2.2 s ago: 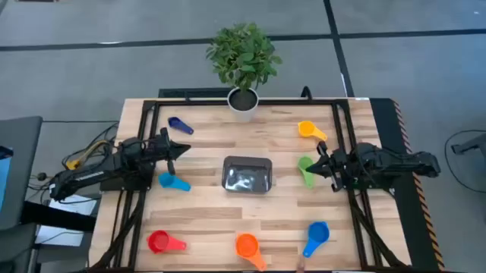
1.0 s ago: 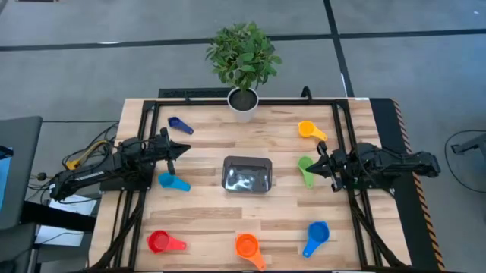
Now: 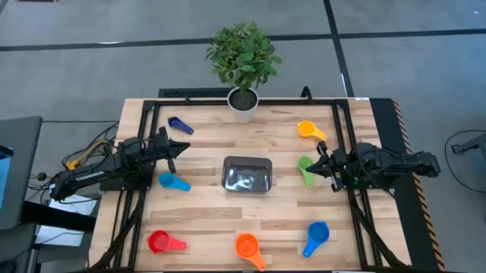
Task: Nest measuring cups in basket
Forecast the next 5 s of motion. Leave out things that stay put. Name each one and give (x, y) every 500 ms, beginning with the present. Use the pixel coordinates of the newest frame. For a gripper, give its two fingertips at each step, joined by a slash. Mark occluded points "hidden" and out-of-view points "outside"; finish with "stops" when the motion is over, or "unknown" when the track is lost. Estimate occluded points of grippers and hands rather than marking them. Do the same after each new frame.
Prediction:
robot's left gripper: (190, 145)/(190, 145) (189, 143)/(189, 143) (189, 143)/(189, 143) (195, 156)/(195, 156) (202, 160)/(202, 162) (211, 176)/(211, 180) (228, 199)/(229, 206) (188, 218)/(190, 225) (164, 228)/(166, 235) (158, 227)/(159, 233) (157, 228)/(158, 231)
robot's right gripper: (306, 171)/(306, 169) (304, 162)/(304, 160) (304, 148)/(304, 147) (306, 146)/(306, 144) (310, 139)/(310, 138) (301, 140)/(302, 138) (292, 152)/(292, 149) (287, 167)/(287, 165) (283, 175)/(283, 169) (277, 179)/(277, 170) (277, 179)/(277, 171)

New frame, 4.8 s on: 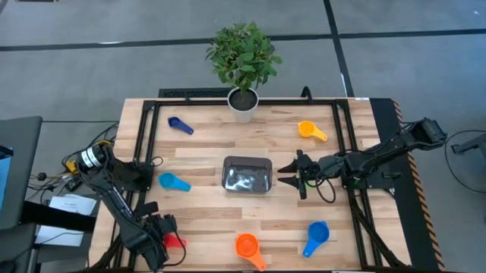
red measuring cup: (166, 240) (168, 243) (209, 229) (240, 234) (250, 244) (250, 249) (250, 252) (249, 251) (249, 250) (249, 249) hidden
robot's left gripper: (158, 224)/(160, 230) (164, 230)/(164, 231) (206, 211)/(206, 211) (243, 214)/(243, 214) (251, 227)/(251, 227) (254, 235)/(254, 235) (253, 237)/(253, 237) (254, 232)/(251, 238) (260, 224)/(258, 230) (268, 245)/(264, 250) (257, 257)/(253, 261)
robot's right gripper: (277, 179)/(277, 171) (278, 184)/(278, 178) (290, 195)/(289, 193) (295, 197)/(295, 196) (297, 200)/(297, 199) (297, 201)/(297, 200) (298, 202)/(298, 201) (298, 203)/(298, 200) (296, 193)/(296, 191) (298, 192)/(298, 190) (281, 223)/(281, 223)

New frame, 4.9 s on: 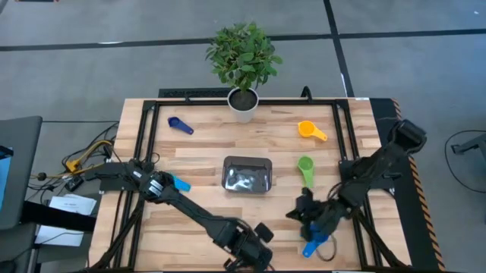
red measuring cup: hidden hidden (251, 247) (250, 245) (250, 239) (249, 234) stops
robot's left gripper: (259, 254)/(255, 259) (252, 267)/(251, 268) (253, 266)/(253, 266) (256, 260)/(256, 260) (257, 255)/(257, 255) (254, 244)/(254, 244) (258, 241)/(258, 241) (262, 217)/(262, 217) (254, 201)/(254, 201) (245, 183)/(245, 183) (245, 176)/(246, 180)
robot's right gripper: (286, 218)/(286, 218) (268, 244)/(268, 244) (265, 248)/(265, 247) (264, 250)/(264, 250) (263, 243)/(263, 241) (284, 201)/(285, 198) (304, 157)/(307, 153) (311, 130)/(318, 124) (316, 122)/(321, 117) (312, 126)/(317, 122) (309, 126)/(313, 122)

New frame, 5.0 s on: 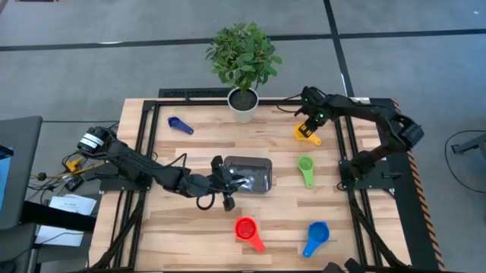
yellow measuring cup: (306, 133) (303, 133) (301, 136) (296, 140) (287, 152) (276, 172) (273, 182) (272, 182) (264, 191) (258, 202) (254, 216)
robot's left gripper: (245, 176)/(246, 180) (244, 175)/(246, 181) (242, 174)/(244, 179) (241, 168)/(244, 173) (247, 161)/(250, 166) (262, 164)/(264, 170) (269, 168)/(271, 175) (264, 169)/(265, 176) (262, 169)/(262, 169) (255, 200)/(255, 200) (255, 222)/(255, 222)
robot's right gripper: (309, 126)/(313, 122) (302, 129)/(307, 125) (303, 130)/(303, 130) (297, 132)/(297, 132) (290, 149)/(290, 149) (279, 168)/(279, 168) (274, 178)/(274, 178) (270, 178)/(270, 178) (270, 179)/(270, 179) (284, 189)/(285, 185) (298, 201)/(299, 196)

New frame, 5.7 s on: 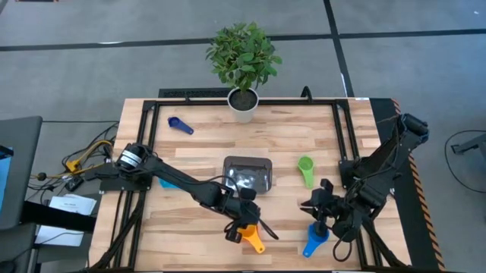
large blue measuring cup: (317, 237) (317, 237) (317, 237) (317, 237) (323, 244) (304, 235) (293, 228) (292, 224) (293, 225) (293, 225) (287, 224)
robot's left gripper: (253, 221)/(253, 224) (258, 215)/(257, 219) (269, 203)/(269, 207) (268, 197)/(268, 201) (268, 197)/(268, 201) (269, 196)/(270, 201) (273, 197)/(273, 201) (286, 200)/(286, 205) (296, 197)/(296, 205) (296, 205)/(295, 213) (288, 209)/(288, 213)
robot's right gripper: (301, 210)/(302, 206) (314, 220)/(314, 217) (328, 226)/(331, 221) (326, 228)/(332, 221) (327, 227)/(328, 225) (299, 217)/(300, 215) (290, 216)/(291, 210) (298, 217)/(300, 204) (309, 217)/(314, 207) (312, 221)/(317, 210) (312, 220)/(317, 210)

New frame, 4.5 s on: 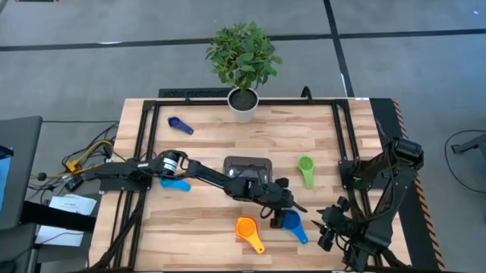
large blue measuring cup: (293, 225) (287, 224) (274, 231) (260, 234) (252, 230) (251, 231) (250, 231) hidden hidden (249, 231) (250, 230)
robot's left gripper: (296, 205)/(295, 213) (288, 209)/(288, 213) (290, 209)/(290, 210) (256, 219)/(256, 219) (248, 215)/(248, 216) (247, 213)/(248, 218) (243, 207)/(245, 217) (240, 215)/(242, 220) (243, 216)/(244, 219) (244, 215)/(245, 218) (246, 215)/(246, 215)
robot's right gripper: (312, 221)/(317, 210) (312, 220)/(317, 210) (313, 220)/(317, 211) (308, 216)/(313, 208) (307, 215)/(311, 207) (305, 213)/(309, 206) (305, 209)/(308, 204) stops

